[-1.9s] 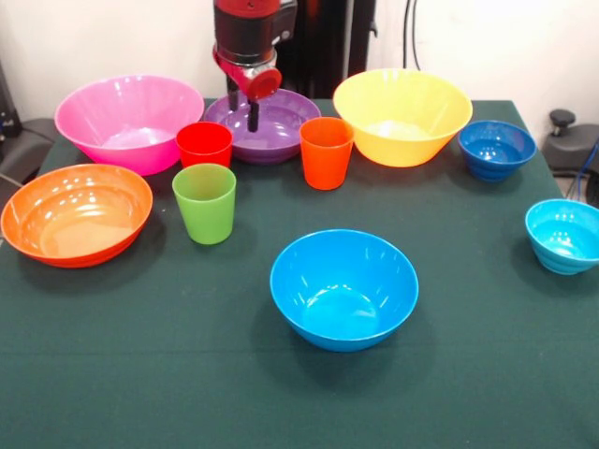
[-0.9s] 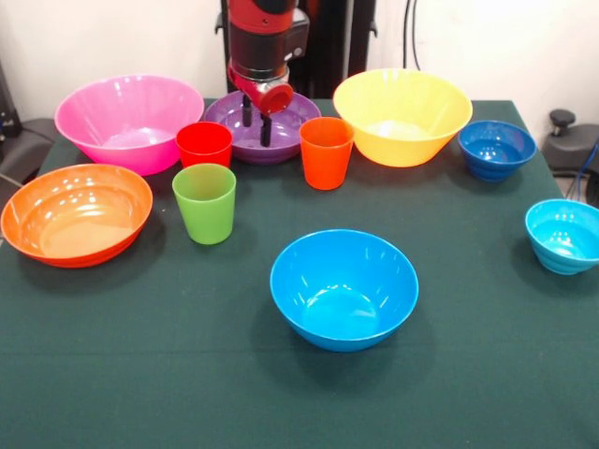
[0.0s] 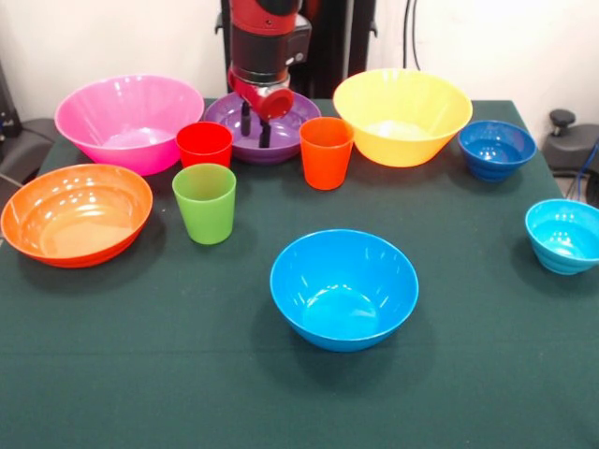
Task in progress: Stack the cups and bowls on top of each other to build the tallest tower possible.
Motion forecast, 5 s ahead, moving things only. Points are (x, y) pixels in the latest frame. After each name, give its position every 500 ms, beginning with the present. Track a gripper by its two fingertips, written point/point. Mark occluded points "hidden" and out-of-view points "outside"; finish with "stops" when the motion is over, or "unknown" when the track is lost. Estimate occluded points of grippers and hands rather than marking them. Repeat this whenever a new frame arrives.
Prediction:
gripper: (261, 150)/(248, 136) (260, 152)/(246, 138) (264, 157)/(250, 143) (267, 159)/(253, 146) (276, 157)/(262, 144) (284, 153)/(268, 140) (281, 151)/(265, 138) (281, 151)/(264, 138) (282, 148)/(266, 135) (290, 145)/(273, 132) (289, 145)/(273, 132)

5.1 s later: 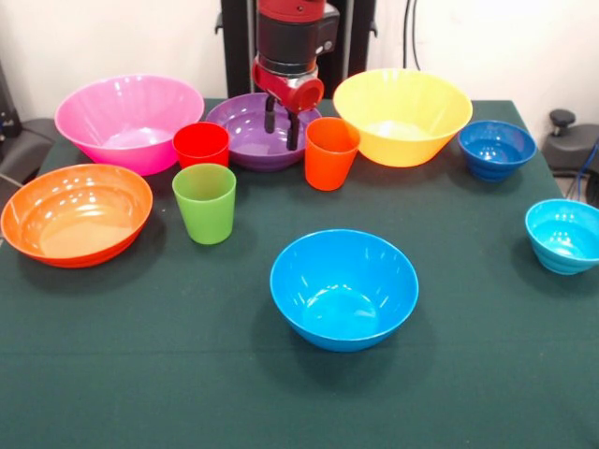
purple bowl: (264, 132) (264, 132) (264, 132) (264, 132) (264, 133) (264, 134) (265, 135) (267, 138) (268, 143) (268, 147) (269, 149)
red cup: (203, 155) (203, 155) (203, 155) (203, 155) (202, 155) (201, 156) (200, 156) (198, 157) (193, 159) (187, 162) (183, 166)
orange cup: (330, 152) (330, 152) (331, 152) (331, 152) (332, 153) (333, 153) (335, 155) (337, 159) (346, 179) (350, 205) (334, 209)
gripper: (289, 146)/(273, 132) (287, 147)/(270, 134) (280, 153)/(265, 139) (275, 157)/(260, 144) (280, 155)/(264, 142) (284, 150)/(268, 137) (282, 152)/(266, 139) (276, 157)/(260, 144) (276, 163)/(260, 150) (284, 167)/(267, 154) (285, 169)/(269, 156)

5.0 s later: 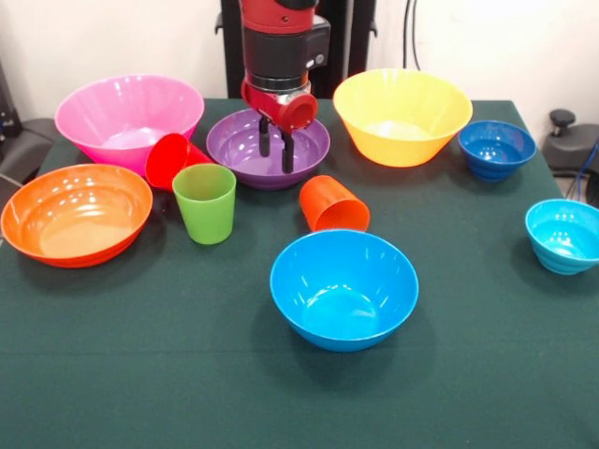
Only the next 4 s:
red cup: (183, 166) (166, 190) stops
gripper: (285, 169)/(268, 156) (293, 173)/(275, 160) (302, 173)/(281, 161) (307, 183)/(285, 170) (308, 181)/(285, 168) (301, 178)/(277, 165) (279, 177)/(257, 163) (278, 163)/(257, 150) (279, 169)/(259, 157)

